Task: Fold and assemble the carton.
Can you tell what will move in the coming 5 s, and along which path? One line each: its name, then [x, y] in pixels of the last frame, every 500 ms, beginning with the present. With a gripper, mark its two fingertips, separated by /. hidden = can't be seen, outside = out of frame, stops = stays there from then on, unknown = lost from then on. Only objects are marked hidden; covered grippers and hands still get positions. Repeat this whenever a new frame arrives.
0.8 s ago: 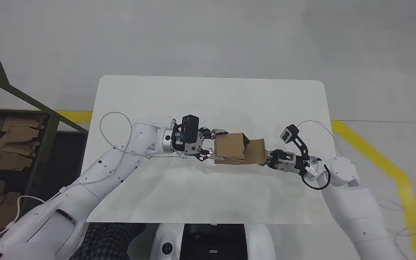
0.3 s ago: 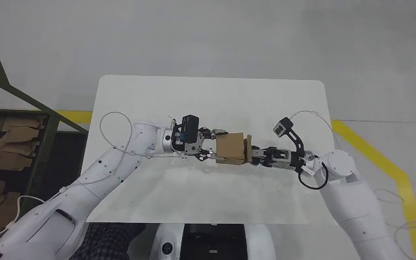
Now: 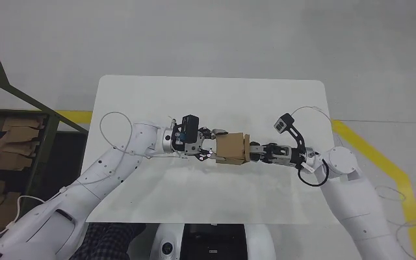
robot's right gripper: [247, 149]/[247, 149] [250, 146]/[249, 147] [249, 147]/[248, 149] [248, 148]/[248, 149] [250, 146]/[250, 147] [245, 146]/[245, 147] [241, 144]/[241, 145] [249, 144]/[248, 147] [248, 156]/[248, 156] [245, 154]/[245, 154] [259, 148]/[259, 148]

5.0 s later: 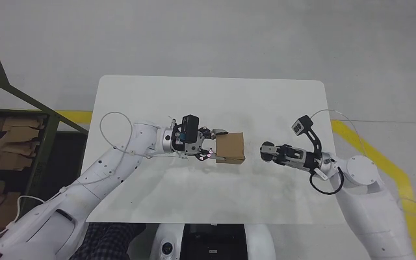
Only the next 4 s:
brown cardboard carton: [230, 148] [225, 148] [219, 149] [214, 151] stops
robot's left gripper: [228, 134]/[226, 158] [228, 133]/[227, 157] [216, 131]/[218, 151] [208, 131]/[211, 164] [193, 109]/[202, 144] [159, 82]/[180, 107] [147, 78]/[170, 95] [140, 78]/[164, 92] [138, 77]/[162, 91]
robot's right gripper: [259, 148]/[259, 148] [260, 148]/[260, 148] [262, 147]/[262, 147] [259, 146]/[259, 146] [262, 134]/[261, 135] [289, 106]/[287, 110] [310, 95]/[317, 105] [315, 94]/[333, 102] [316, 92]/[336, 99]

